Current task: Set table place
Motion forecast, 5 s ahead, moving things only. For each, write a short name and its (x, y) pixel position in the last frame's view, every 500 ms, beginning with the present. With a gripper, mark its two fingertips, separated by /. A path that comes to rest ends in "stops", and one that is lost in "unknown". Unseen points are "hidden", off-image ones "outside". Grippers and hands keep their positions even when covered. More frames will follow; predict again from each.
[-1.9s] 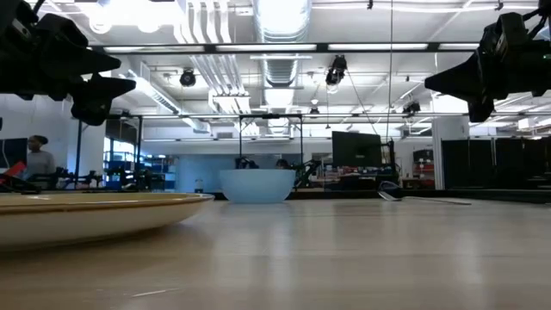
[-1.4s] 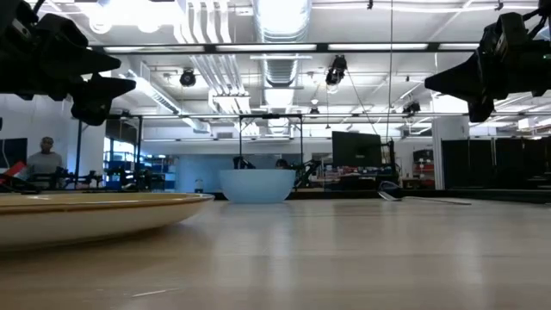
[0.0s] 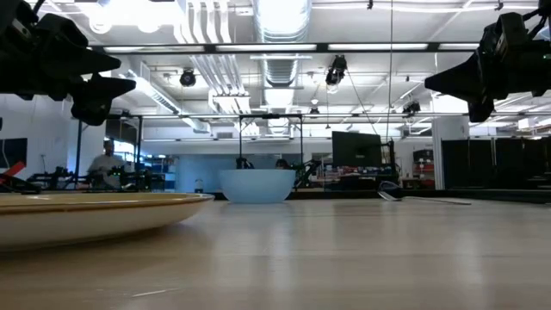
robot's left gripper: (132, 92)/(118, 75) (132, 92)/(118, 75) (132, 92)/(118, 75) (134, 61)/(121, 37) (123, 3)/outside outside outside (141, 16)/(137, 4) (142, 66)/(142, 65) (113, 123)/(113, 123) (41, 162)/(41, 162)
robot's right gripper: (425, 85)/(425, 85) (425, 85)/(425, 85) (430, 52)/(430, 52) (418, 53)/(418, 53) (417, 46)/(417, 46) (417, 47)/(417, 47) (419, 47)/(419, 47) (414, 27)/(414, 27) (394, 48)/(394, 48) (369, 75)/(369, 75) (345, 91)/(345, 91)

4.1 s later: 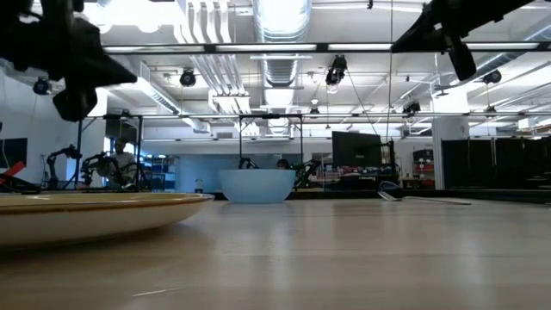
cream plate with brown rim: (86, 219) (86, 219) (86, 219) (88, 219) (101, 223) (123, 233) (126, 234) (132, 234) (147, 234) (183, 232) (248, 228)
robot's left gripper: (136, 86)/(136, 86) (107, 127)/(107, 127) (35, 169)/(35, 169) (12, 197)/(12, 197) (22, 216)/(22, 216) (86, 209)/(86, 209) (9, 177)/(9, 177) outside outside outside (61, 239)/(61, 239)
robot's right gripper: (389, 51)/(389, 51) (364, 81)/(364, 81) (341, 93)/(341, 93) (313, 88)/(314, 88) (300, 95)/(300, 95) (315, 105)/(315, 105) (333, 126)/(333, 126) (337, 131)/(337, 131) (336, 132)/(336, 132) (336, 132)/(336, 132) (356, 141)/(356, 141)

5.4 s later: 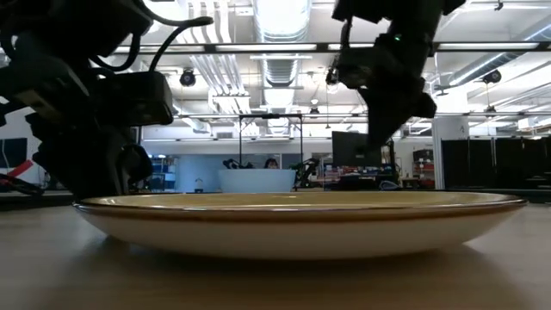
robot's left gripper: (127, 228)/(127, 228) (112, 231)/(112, 231) (100, 152)/(100, 152) (116, 111)/(116, 111) (124, 110)/(124, 110) (157, 68)/(157, 68) (157, 70)/(157, 70) (154, 90)/(154, 90) (144, 102)/(144, 102) (141, 107)/(141, 107) (140, 109)/(140, 109)
robot's right gripper: (374, 153)/(374, 153) (438, 183)/(438, 183) (354, 152)/(354, 152) (341, 146)/(341, 146) (335, 144)/(340, 145) (299, 133)/(306, 137) (275, 159)/(278, 158) (265, 162)/(265, 161) (260, 170)/(260, 167) (256, 168)/(257, 164) (257, 173)/(258, 169)

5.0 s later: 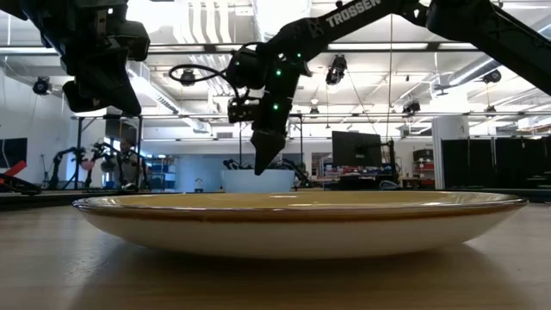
light blue bowl: (258, 186) (261, 183) (273, 159) (289, 113) (310, 90) (310, 118) (297, 147) (289, 158) stops
robot's left gripper: (140, 109)/(140, 109) (140, 110)/(140, 110) (138, 112)/(138, 112) (125, 104)/(125, 104) (121, 59)/(121, 59) (69, 54)/(69, 54) (63, 72)/(63, 72) (71, 56)/(71, 56) (138, 79)/(138, 78) (131, 142)/(136, 142) (140, 178)/(145, 178)
robot's right gripper: (257, 173)/(258, 169) (262, 184)/(262, 182) (264, 156)/(264, 156) (284, 103)/(284, 103) (321, 63)/(321, 63) (311, 84)/(311, 84) (307, 104)/(305, 107) (288, 46)/(286, 65) outside outside outside/(337, 7)

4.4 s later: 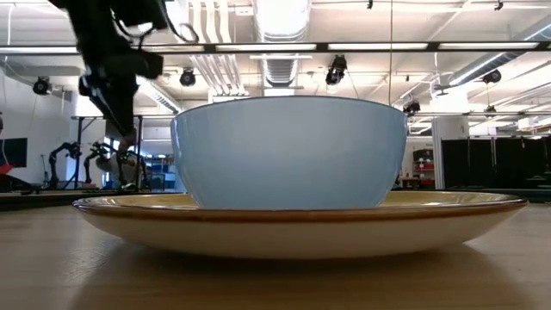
metal spoon: hidden hidden hidden hidden hidden (136, 102) (158, 75) (180, 48) (189, 64) (194, 79) (203, 79)
robot's left gripper: (129, 133)/(133, 132) (136, 172)/(142, 172) (140, 201)/(145, 202) (144, 203)/(145, 204) (145, 190)/(145, 190) (145, 108)/(145, 108) (160, 63)/(160, 63) (197, 36)/(197, 36) (192, 82)/(192, 82) (195, 92)/(195, 91) (209, 87)/(209, 87)
robot's right gripper: outside outside/(328, 0) (360, 35)/(376, 40) (358, 54)/(376, 59) (359, 58)/(378, 64) (319, 11)/(342, 30) outside outside outside outside (398, 7)/(398, 7)

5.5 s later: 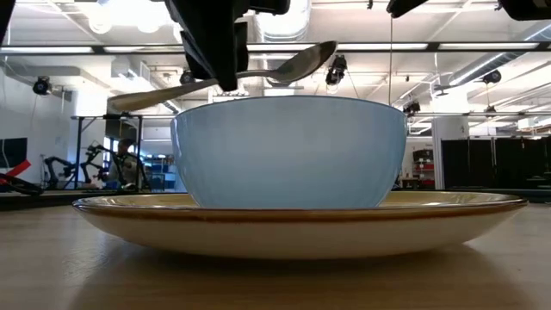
metal spoon: (224, 78) (215, 107) (220, 121) (226, 145) stops
robot's left gripper: (229, 86)/(229, 86) (223, 114)/(223, 114) (240, 109)/(240, 104) (235, 118)/(234, 113) (246, 13)/(245, 4) (243, 4)/outside (237, 76)/(237, 72) (287, 55)/(288, 50) (288, 64)/(290, 60) (287, 67)/(289, 63) (274, 83)/(275, 79)
robot's right gripper: (393, 17)/(393, 17) (393, 18)/(393, 18) (393, 18)/(393, 18) (396, 23)/(396, 23) (449, 54)/(449, 54) (428, 116)/(435, 115) (430, 155)/(441, 153) (417, 182)/(424, 179) (409, 202)/(416, 200) (413, 197)/(414, 197) (434, 199)/(434, 199)

